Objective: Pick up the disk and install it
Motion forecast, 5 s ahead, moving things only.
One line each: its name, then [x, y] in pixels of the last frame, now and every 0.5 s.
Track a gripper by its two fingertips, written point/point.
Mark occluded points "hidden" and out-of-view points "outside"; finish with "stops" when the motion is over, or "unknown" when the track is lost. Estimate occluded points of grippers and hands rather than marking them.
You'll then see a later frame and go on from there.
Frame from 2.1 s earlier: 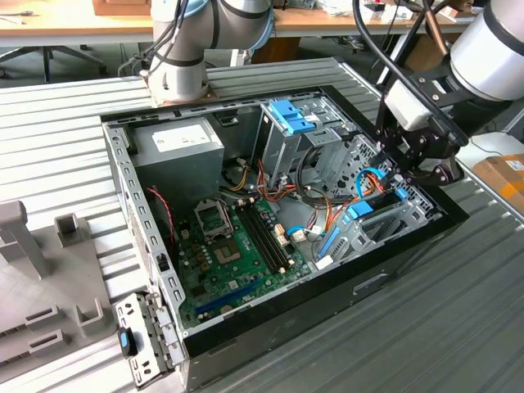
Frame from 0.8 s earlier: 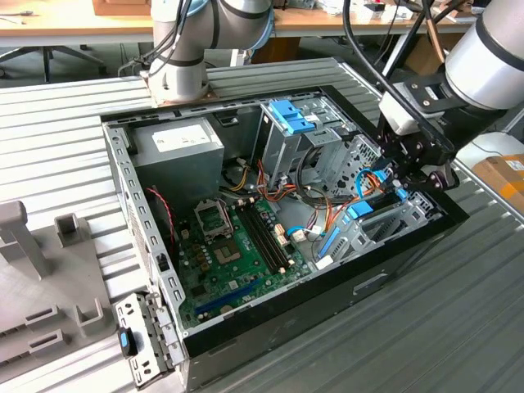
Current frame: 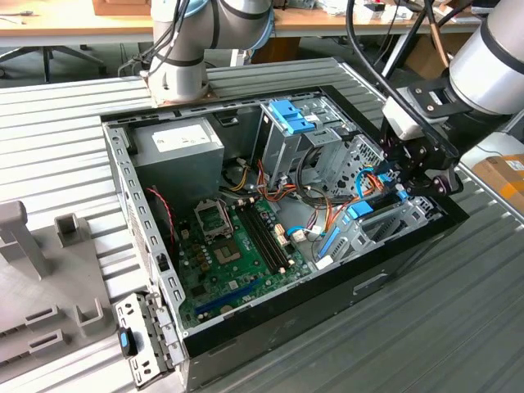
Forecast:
gripper: [382, 175]/[391, 191] [380, 177]/[389, 193] [380, 177]/[389, 193] [384, 185]/[385, 185] [384, 185]/[385, 185] [385, 184]/[386, 184] [382, 179]/[383, 179] [378, 175]/[378, 176] [376, 169]/[376, 170] [380, 167]/[380, 167] [384, 171]/[384, 171]

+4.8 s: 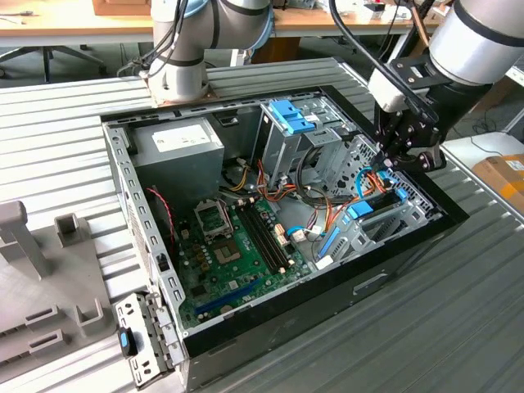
gripper: [381, 167]/[381, 168] [387, 174]/[387, 174] [388, 172]/[388, 173] [391, 173]/[391, 173] [392, 174]/[392, 175] [392, 174]/[392, 174] [395, 176]/[396, 176] [396, 177]/[396, 177] [394, 178]/[394, 178] stops

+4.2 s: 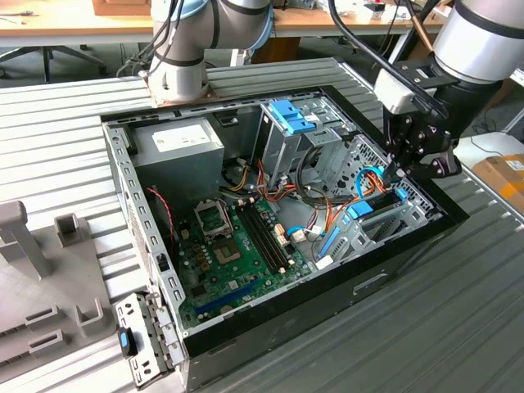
gripper: [393, 179]/[393, 179] [392, 179]/[392, 179] [391, 178]/[392, 179] [388, 175]/[394, 182] [384, 170]/[398, 187] [383, 170]/[397, 187] [383, 171]/[396, 188] [381, 173]/[395, 190] [381, 173]/[395, 190] [383, 175]/[393, 187] [386, 179]/[389, 183]

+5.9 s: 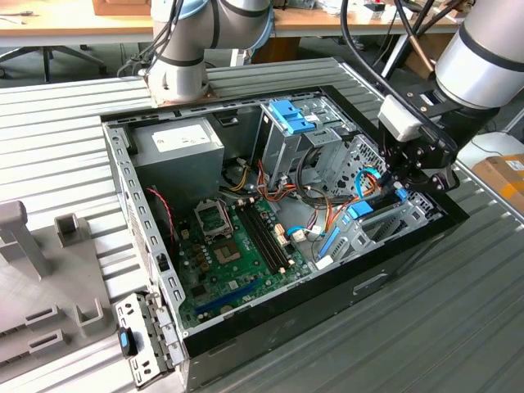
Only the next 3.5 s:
gripper: [387, 185]/[390, 189] [385, 189]/[388, 193] [383, 191]/[385, 195] stops

